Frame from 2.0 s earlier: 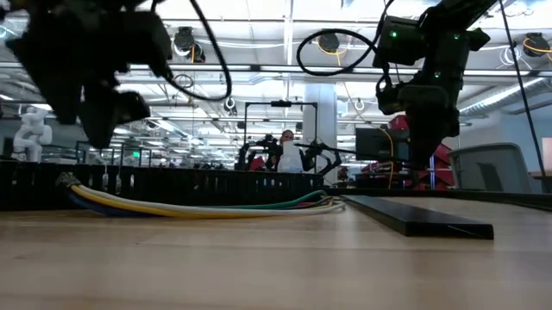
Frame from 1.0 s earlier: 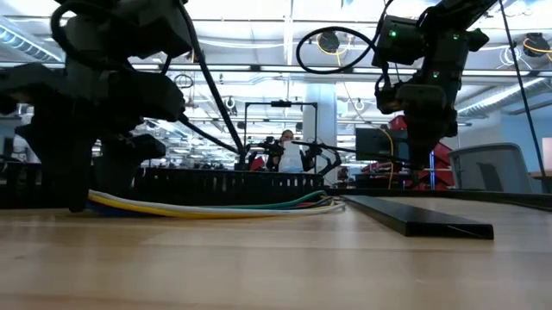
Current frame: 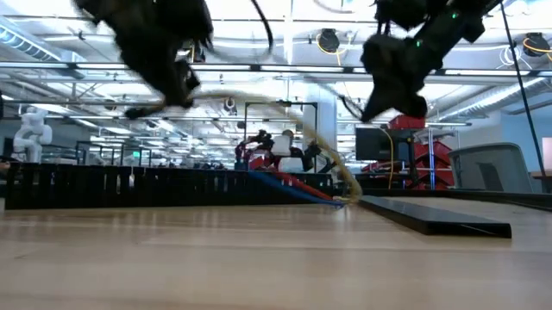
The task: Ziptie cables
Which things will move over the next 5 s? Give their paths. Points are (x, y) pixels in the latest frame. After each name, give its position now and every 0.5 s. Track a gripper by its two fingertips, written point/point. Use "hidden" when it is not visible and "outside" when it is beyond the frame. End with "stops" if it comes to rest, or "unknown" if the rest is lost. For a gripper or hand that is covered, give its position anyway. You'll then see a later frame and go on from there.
multicolored cable bundle: (272, 133) (272, 65) (198, 99) (255, 90) (265, 88) (271, 83) (272, 75) (272, 68) (278, 64) (287, 62) (297, 73)
black zip tie: (332, 91) (352, 10) hidden (292, 13) hidden hidden hidden hidden hidden hidden hidden
robot's left gripper: (192, 103)/(191, 102) (219, 19)/(219, 17) (224, 41)/(224, 39) (262, 25)/(261, 23) (273, 14)/(272, 13) (279, 8)/(278, 6) outside outside outside outside outside
robot's right gripper: (360, 119)/(360, 119) (362, 44)/(362, 44) (336, 14)/(336, 14) (316, 31)/(316, 31) (301, 15)/(301, 15) (296, 2)/(296, 2) outside outside outside outside outside

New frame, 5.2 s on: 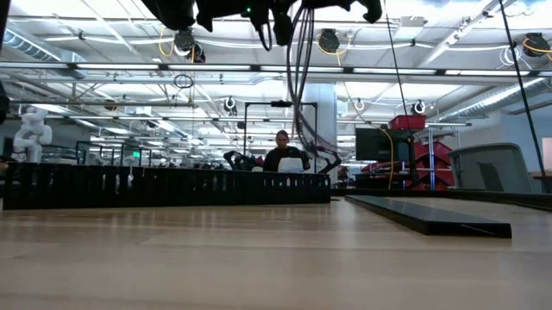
multicolored cable bundle: (301, 79) (298, 108) (293, 117) (292, 120) (293, 124) (293, 125) (292, 126) (290, 126) (288, 127) (281, 129) (277, 129)
black zip tie: hidden (314, 10) (316, 22) (318, 35) (315, 36) (316, 36) (314, 48) (310, 65) (306, 83) (302, 91) (300, 91)
robot's left gripper: outside (323, 20)/(323, 17) (320, 56)/(320, 53) (323, 65)/(323, 62) (318, 72)/(318, 69) (317, 71)/(317, 69) (314, 74)/(314, 71) (308, 79)/(309, 77) (310, 78)/(310, 76) (306, 73)/(306, 70) (281, 81)/(281, 79)
robot's right gripper: (307, 9)/(307, 9) (315, 44)/(315, 44) (307, 74)/(307, 74) (308, 83)/(309, 85) (308, 85)/(320, 95) (310, 84)/(322, 94) (321, 76)/(332, 86) (355, 83)/(364, 92) (366, 64)/(376, 70) (398, 48)/(407, 58) (325, 27)/(335, 40)

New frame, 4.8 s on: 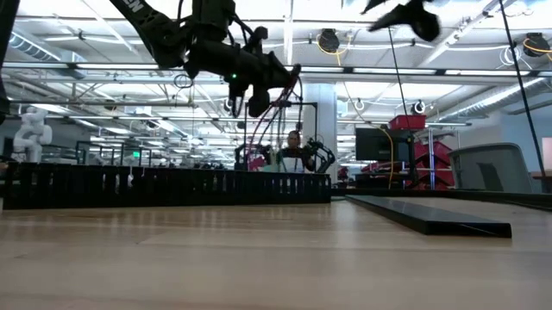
multicolored cable bundle: (276, 131) (278, 127) (280, 123) (282, 119) (280, 117) (282, 115) (281, 115) (280, 114) (280, 114) (282, 111) (293, 99)
black zip tie: (300, 95) (300, 86) (300, 77) (300, 69) (300, 65) (303, 65) (303, 68) (304, 73) (306, 83) (306, 77) (344, 64)
robot's left gripper: (291, 83)/(291, 81) (286, 66)/(286, 63) (293, 61)/(293, 58) (296, 53)/(296, 51) (296, 54)/(295, 51) (298, 51)/(298, 49) (298, 49)/(298, 46) (301, 43)/(300, 41) (299, 45)/(299, 42) (297, 42)/(296, 40) (299, 26)/(298, 20)
robot's right gripper: (357, 15)/(364, 30) (295, 46)/(306, 58) (300, 45)/(312, 55) (297, 42)/(307, 54) (296, 19)/(305, 35) (292, 27)/(301, 43) (293, 37)/(302, 51) (294, 39)/(303, 53) (296, 41)/(300, 48) (298, 36)/(300, 39) (329, 39)/(330, 42)

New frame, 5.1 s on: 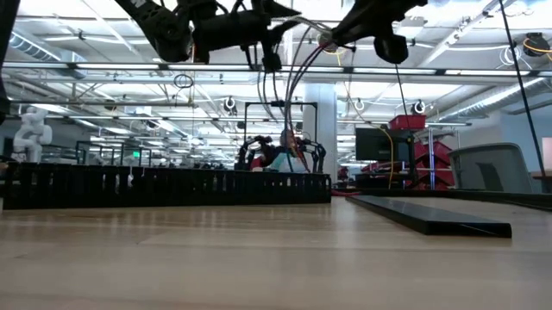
multicolored cable bundle: (295, 96) (332, 82) (328, 75) (324, 67) (307, 109) (292, 140) (286, 145) (280, 145) (276, 144) (276, 142) (278, 139)
black zip tie: (352, 62) (412, 39) hidden hidden (398, 73) (406, 108) (396, 118) (373, 100) (352, 90) (348, 103) (356, 99)
flat black duct cover: (426, 214) (426, 214) (441, 212) (456, 209) (461, 208) stops
robot's left gripper: (300, 18)/(298, 12) outside outside outside outside (306, 27)/(301, 4) (308, 68)/(305, 52) (306, 78)/(302, 63) (300, 92)/(294, 77) (301, 94)/(296, 87) (304, 84)/(303, 83)
robot's right gripper: (334, 36)/(335, 39) (417, 17)/(418, 21) outside outside (394, 22)/(394, 26) (379, 72)/(380, 74) (362, 74)/(363, 76) (346, 59)/(346, 61) (325, 57)/(326, 59) (328, 53)/(328, 55) (333, 48)/(333, 51)

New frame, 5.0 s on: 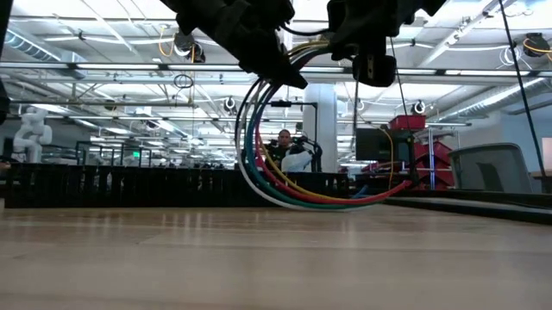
multicolored cable bundle: (278, 139) (292, 125) (298, 112) (303, 106) (302, 101) (315, 73) stops
black zip tie: (356, 99) (343, 53) (345, 9) (349, 32) (341, 41) (351, 25) (345, 21) (342, 25) (342, 29) stops
robot's left gripper: (304, 84)/(303, 83) (328, 49)/(328, 49) (336, 28)/(336, 27) (338, 17)/(338, 16) (339, 7)/(339, 6) outside outside (329, 4)/(329, 3) stops
robot's right gripper: (333, 48)/(333, 51) (331, 13)/(331, 16) outside outside outside outside outside outside outside outside outside

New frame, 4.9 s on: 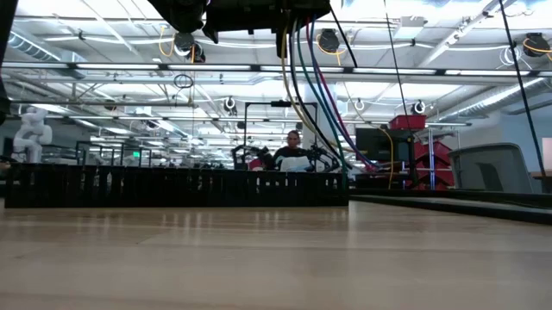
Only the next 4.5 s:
multicolored cable bundle: (314, 69) (314, 69) (304, 63) (321, 54) (246, 21) (173, 20) (195, 76) (135, 67) (167, 141) (213, 202)
black zip tie: (343, 33) (343, 33) (322, 14) (322, 19) (274, 30) (180, 41) (179, 88) hidden (177, 160) (159, 156)
robot's left gripper: (328, 8)/(328, 7) (327, 8)/(328, 7) (311, 3)/outside (278, 16)/(282, 10) outside outside outside outside outside outside
robot's right gripper: outside outside outside outside outside outside outside outside (323, 128)/(325, 128) (368, 163)/(376, 166)

